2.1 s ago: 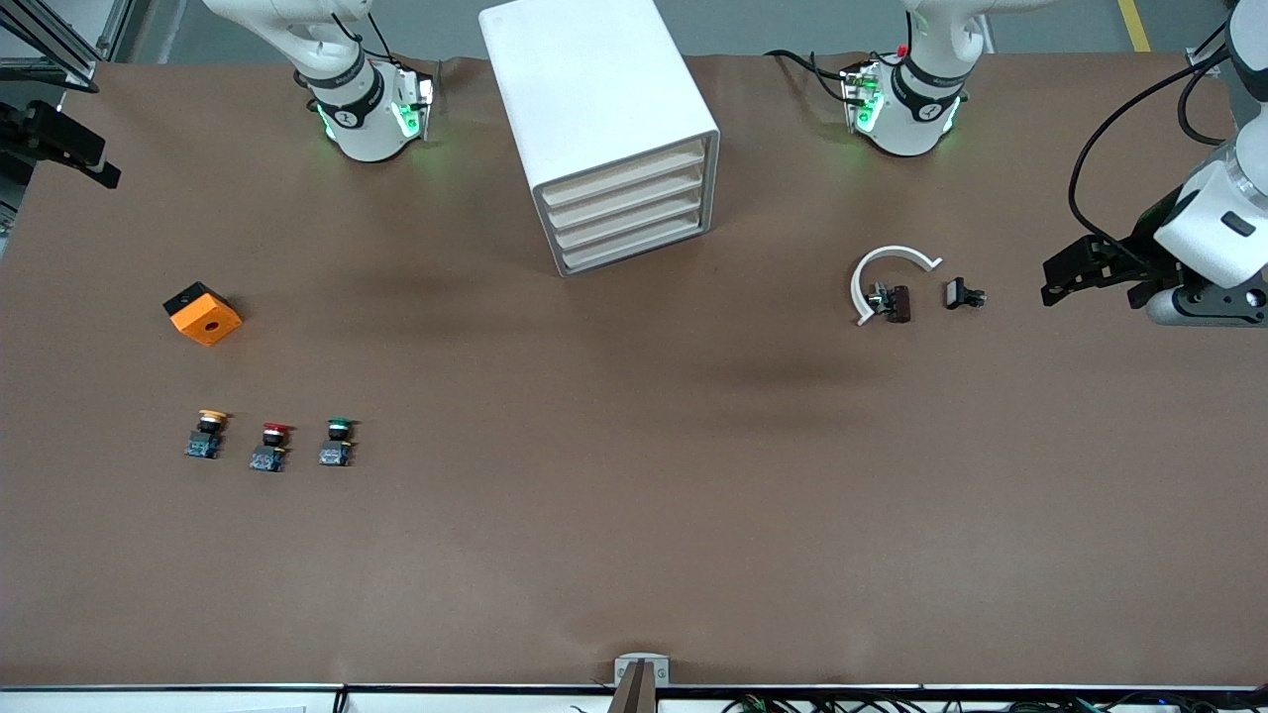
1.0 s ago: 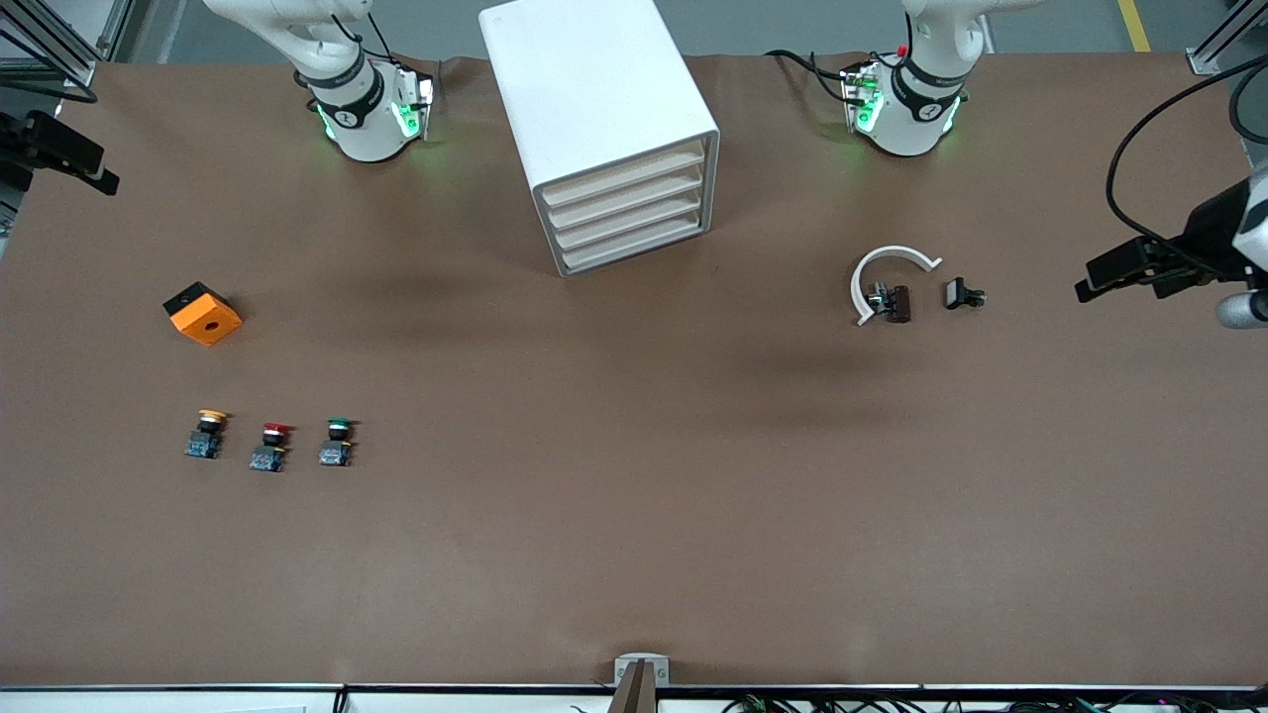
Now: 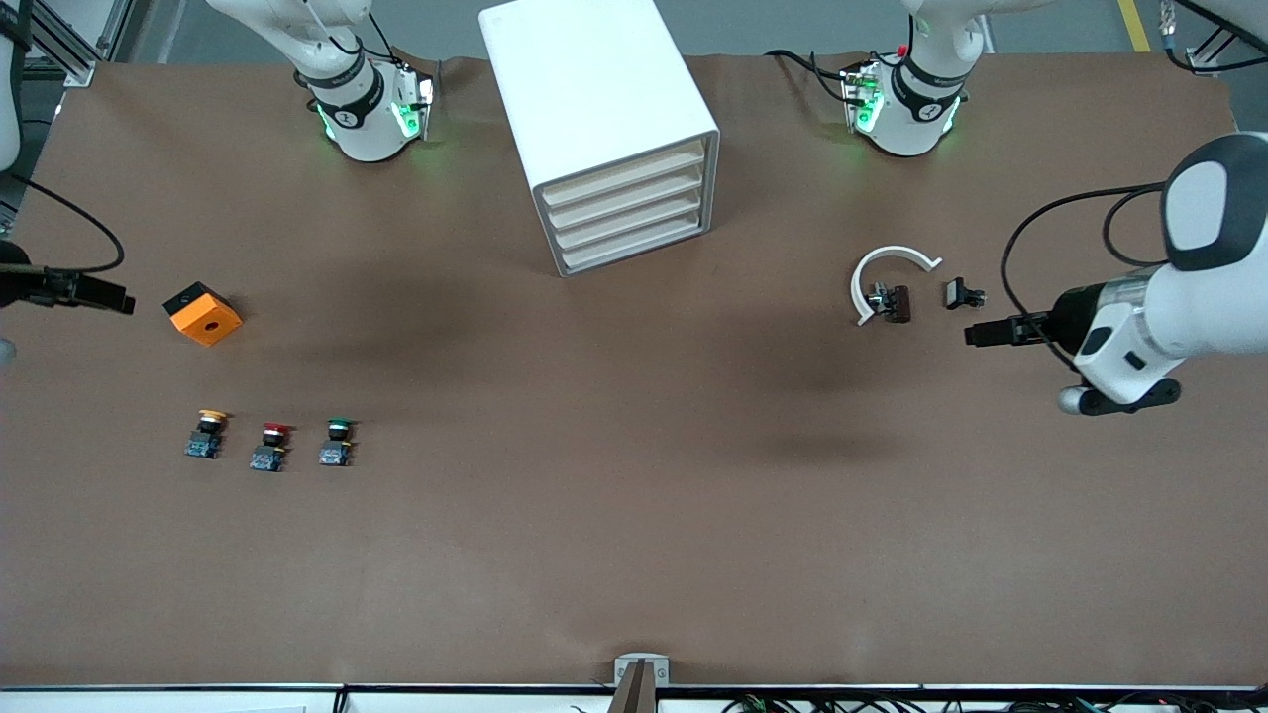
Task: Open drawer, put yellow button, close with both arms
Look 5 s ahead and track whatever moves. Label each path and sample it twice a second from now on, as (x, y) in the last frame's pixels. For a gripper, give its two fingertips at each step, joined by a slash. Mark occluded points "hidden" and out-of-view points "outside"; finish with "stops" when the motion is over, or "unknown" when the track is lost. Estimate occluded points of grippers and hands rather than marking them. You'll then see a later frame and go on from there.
yellow push button: (206, 434) (206, 434) (206, 434) (206, 434) (206, 434) (206, 434) (206, 434) (206, 434) (207, 422) (230, 379) (302, 348)
robot's left gripper: (970, 337)/(1027, 329) (935, 346)/(990, 330) (880, 347)/(931, 324) (841, 345)/(889, 314) (789, 334)/(832, 294) (755, 319)/(792, 273) (741, 308)/(768, 260) (734, 286)/(750, 238) (723, 250)/(736, 207) (702, 220)/(710, 179) (683, 201)/(691, 162)
robot's right gripper: (55, 298)/(129, 306) (87, 378)/(151, 387) (131, 426)/(187, 432) (162, 440)/(215, 443) (172, 442)/(223, 447) (175, 443)/(225, 446) (182, 444)/(223, 446) (191, 444)/(213, 445) (192, 438)/(215, 438) (216, 390)/(240, 393) (283, 355)/(307, 364)

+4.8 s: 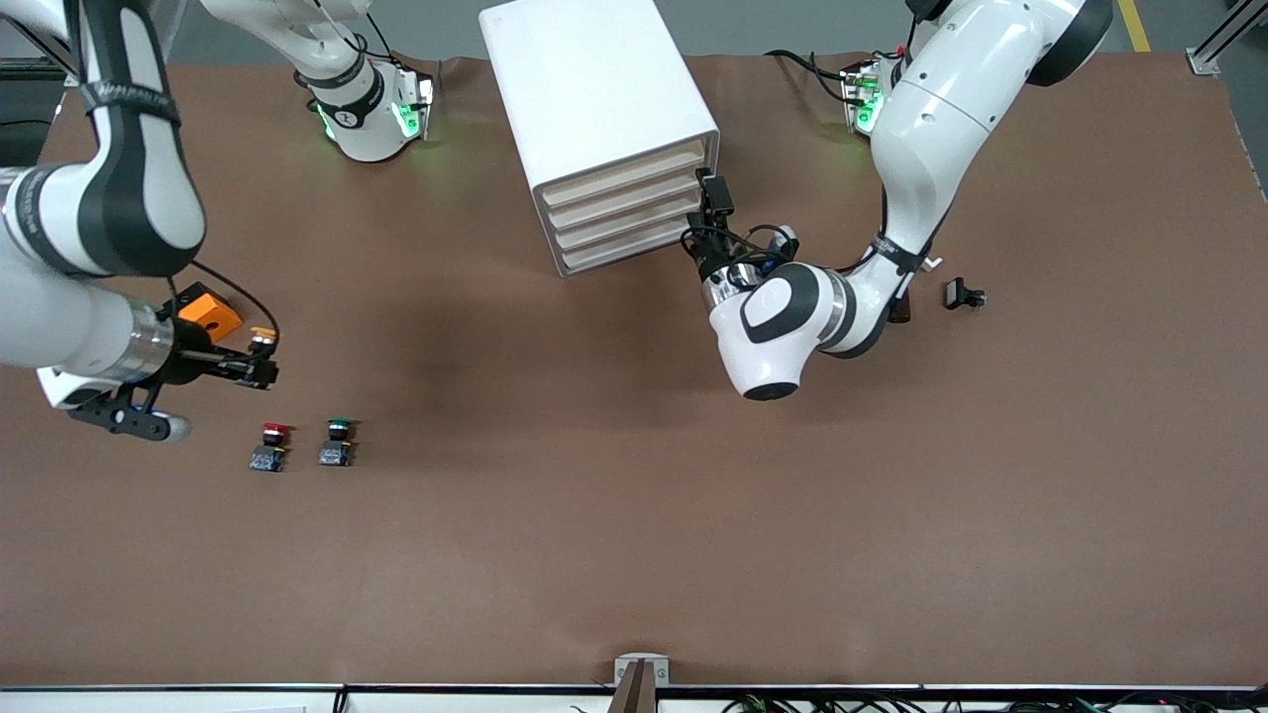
yellow push button: (260, 356) (355, 337) (390, 335) (394, 335) (397, 335) (401, 335) (416, 334) (444, 332) (491, 315) (552, 277) (614, 239)
white cabinet drawer: (620, 155) (620, 155) (620, 155) (620, 155) (620, 155) (621, 156) (624, 165) (629, 184) (633, 197) (636, 203) (640, 209)
robot's left gripper: (691, 210)/(699, 169) (678, 186)/(685, 152) (668, 166)/(674, 134) (669, 153)/(672, 136) (670, 145)/(670, 141) (672, 149)/(672, 145) (677, 159)/(678, 155) (692, 185)/(693, 181) (703, 209)/(704, 203) (712, 224)/(714, 216) (714, 246)/(723, 210)
robot's right gripper: (249, 368)/(274, 374) (338, 346)/(361, 358) (376, 343)/(398, 357) (380, 343)/(402, 357) (380, 344)/(402, 357) (387, 341)/(409, 355) (404, 339)/(426, 354) (420, 339)/(441, 354) (473, 333)/(493, 349) (530, 302)/(550, 318) (598, 247)/(617, 263)

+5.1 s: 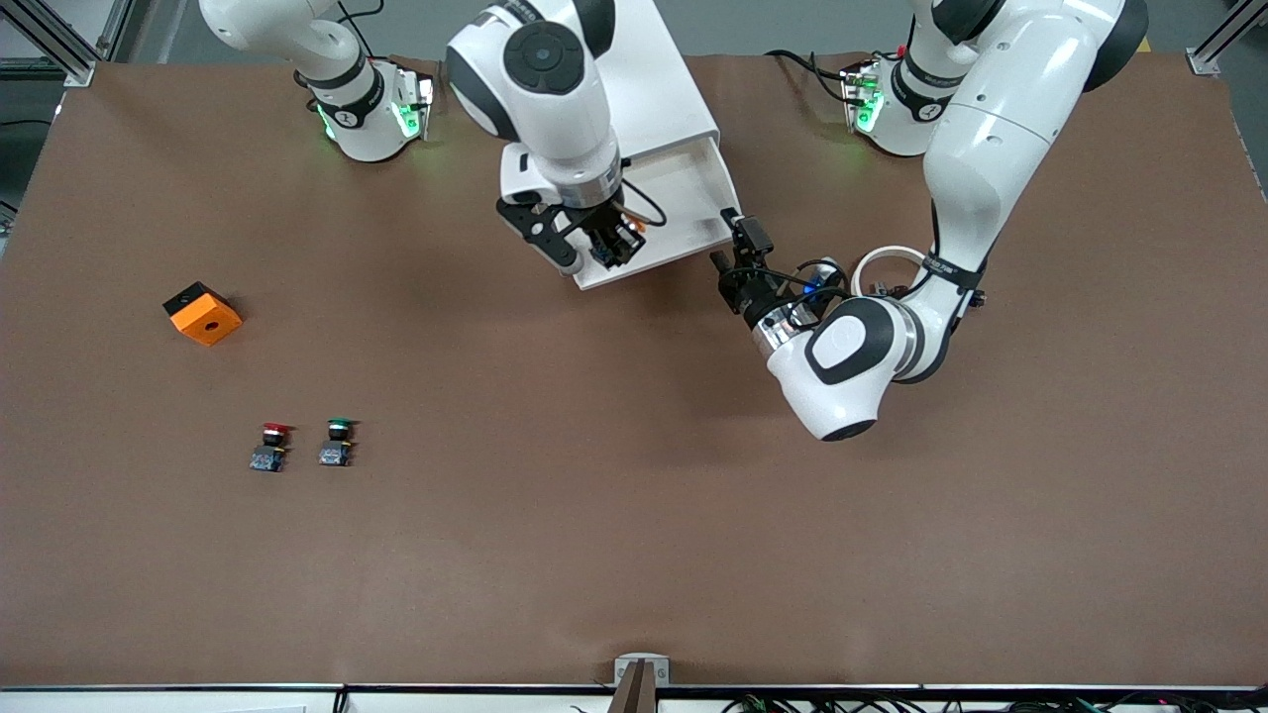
yellow push button: (622, 234) (641, 225) (660, 217) (666, 218) (666, 218) (666, 218) (666, 218) (666, 218) (666, 218) hidden hidden
robot's left gripper: (714, 251)/(725, 211) (718, 273)/(742, 226) (726, 303)/(760, 255) (725, 360)/(765, 317) (704, 388)/(746, 348) (703, 414)/(750, 380) (679, 400)/(730, 370) (657, 377)/(708, 349) (650, 334)/(702, 306) (642, 292)/(696, 268) (633, 274)/(687, 253)
robot's right gripper: (602, 242)/(622, 258) (631, 221)/(651, 236) (647, 216)/(666, 231) (643, 204)/(681, 234) (555, 240)/(613, 270) (319, 287)/(392, 297) (140, 288)/(216, 291) (90, 277)/(166, 282) (58, 272)/(138, 278) (5, 206)/(91, 213) (32, 180)/(114, 186)

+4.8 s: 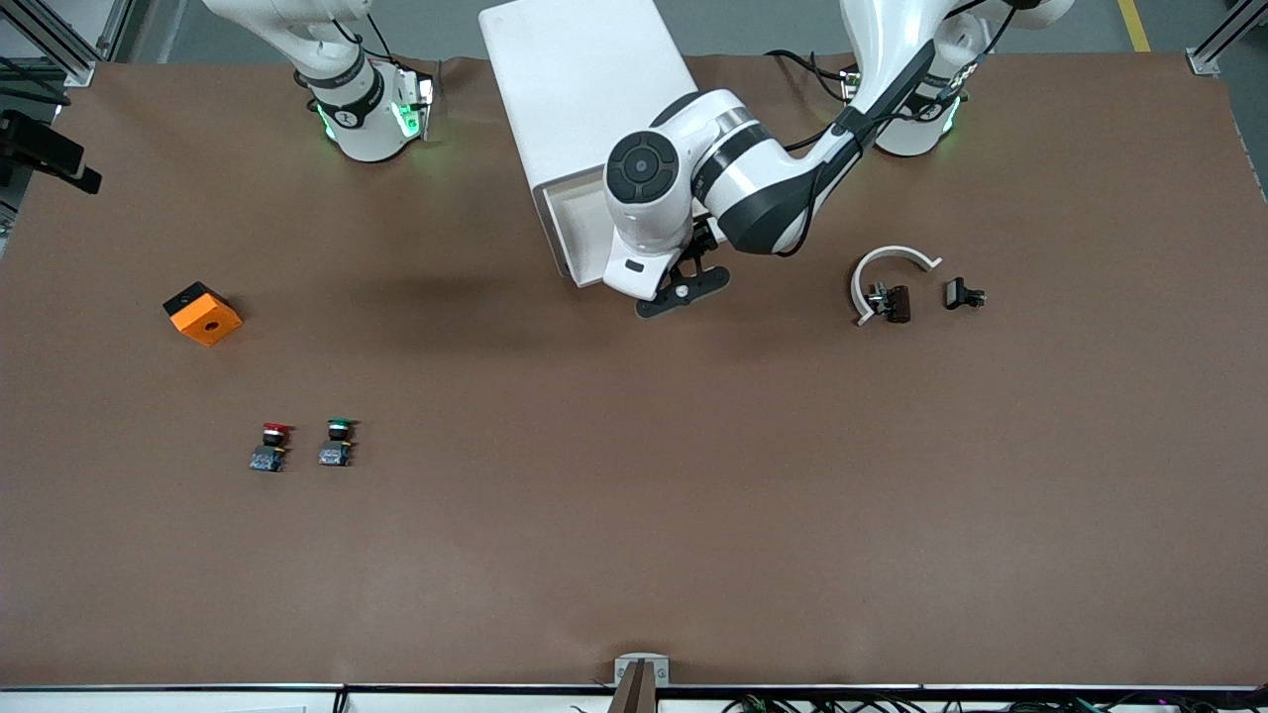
white cabinet drawer: (638, 208) (632, 193) (627, 179) (624, 168) (622, 158) stops
robot's left gripper: (638, 280)/(691, 258) (622, 259)/(677, 239) (608, 234)/(662, 215) (599, 215)/(652, 196) (589, 201)/(641, 181) (589, 203)/(641, 182) (635, 276)/(688, 249) (708, 313)/(765, 285) (783, 293)/(849, 276) (890, 250)/(965, 240) (1004, 209)/(1079, 209)

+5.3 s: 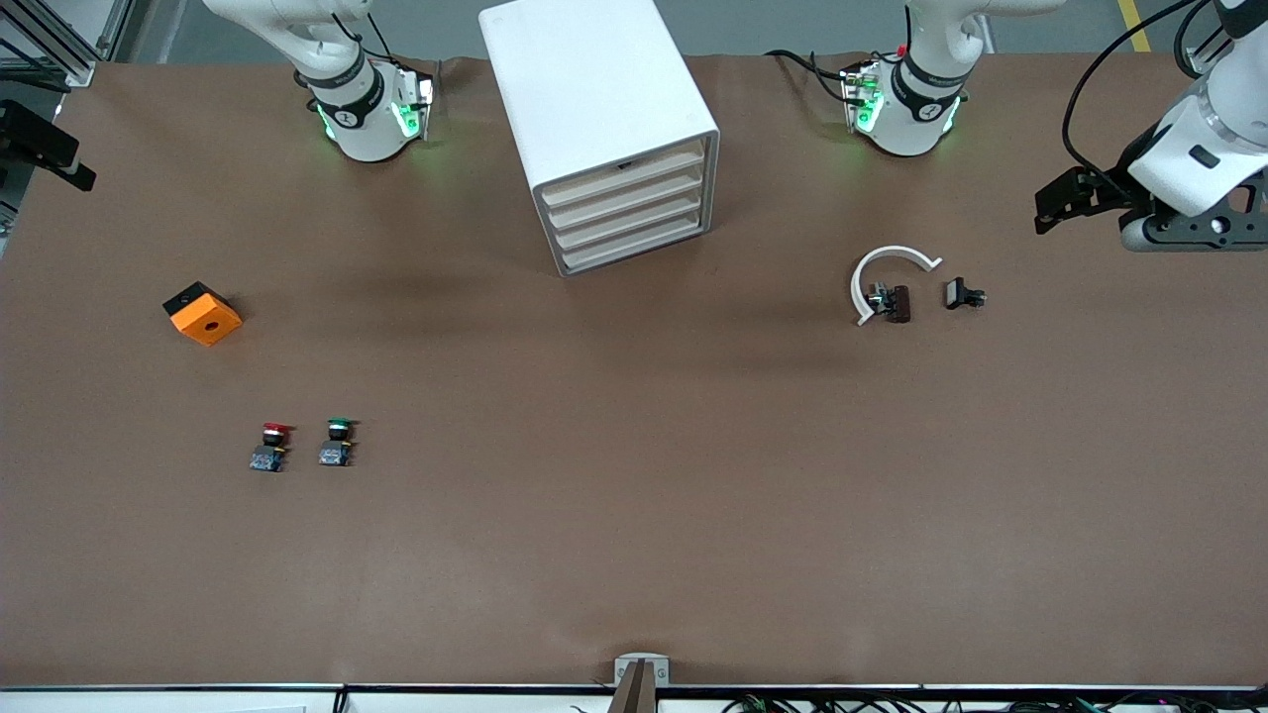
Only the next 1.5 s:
robot's left gripper: (1039, 228)/(1116, 228) (1061, 228)/(1143, 228) stops

